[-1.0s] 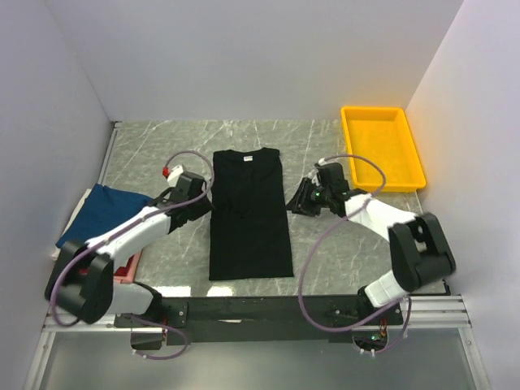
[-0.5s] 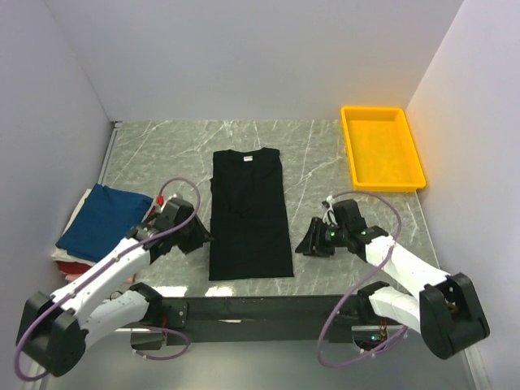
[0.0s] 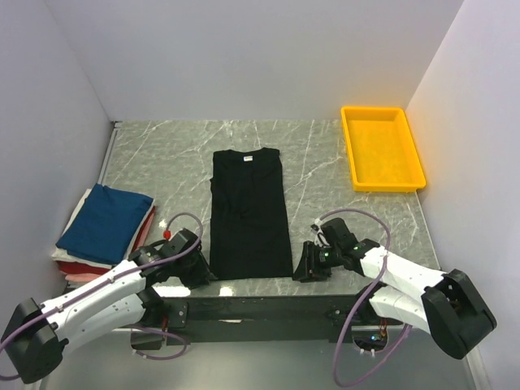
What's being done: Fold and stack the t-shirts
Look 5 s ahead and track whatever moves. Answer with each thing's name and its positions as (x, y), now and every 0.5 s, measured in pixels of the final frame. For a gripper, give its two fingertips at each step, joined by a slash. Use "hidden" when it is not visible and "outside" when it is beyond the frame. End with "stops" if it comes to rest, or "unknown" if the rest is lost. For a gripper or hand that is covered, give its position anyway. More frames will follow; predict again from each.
black t-shirt: (249, 215) (249, 215) (249, 215) (250, 217) (250, 208) (250, 198) (250, 189) (248, 177) stops
robot's left gripper: (208, 282)/(216, 276) (208, 281)/(215, 275) (211, 277)/(214, 275) (216, 277)/(216, 277) (217, 266)/(217, 266) (212, 223)/(212, 223) (215, 174)/(215, 174) (214, 152)/(219, 147) (213, 150)/(216, 147) (237, 187)/(237, 187) (234, 192)/(234, 192)
robot's right gripper: (293, 278)/(299, 280) (287, 276)/(293, 278) (287, 276)/(290, 277) (291, 275)/(291, 275) (299, 273)/(299, 273) (294, 221)/(294, 221) (287, 168)/(287, 168) (280, 145)/(282, 146) (282, 156)/(287, 160) (252, 190)/(252, 190) (272, 196)/(272, 196)

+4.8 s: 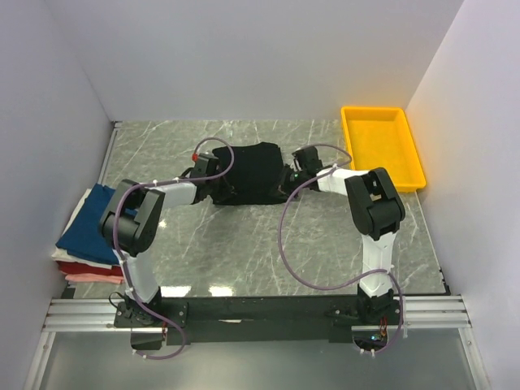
black t-shirt: (249, 175) (249, 175) (249, 175) (248, 175) (245, 177) (206, 176) (151, 176) (128, 178) (120, 183) (112, 222) (112, 222)
robot's left gripper: (236, 193)/(236, 193) (221, 181)/(224, 179) (209, 184)/(223, 175) (211, 183)/(225, 174) (226, 179)/(226, 179) (173, 171)/(173, 171) (129, 158)/(129, 158) (108, 150)/(108, 149) (94, 162)/(94, 162) (86, 247)/(95, 214) (103, 224)/(116, 194)
robot's right gripper: (269, 196)/(269, 196) (274, 190)/(274, 190) (280, 190)/(280, 190) (281, 190)/(281, 190) (281, 183)/(281, 183) (279, 184)/(279, 184) (278, 187)/(278, 187) (277, 187)/(277, 187) (276, 187)/(276, 187) (261, 201)/(264, 202) (261, 194)/(272, 197)

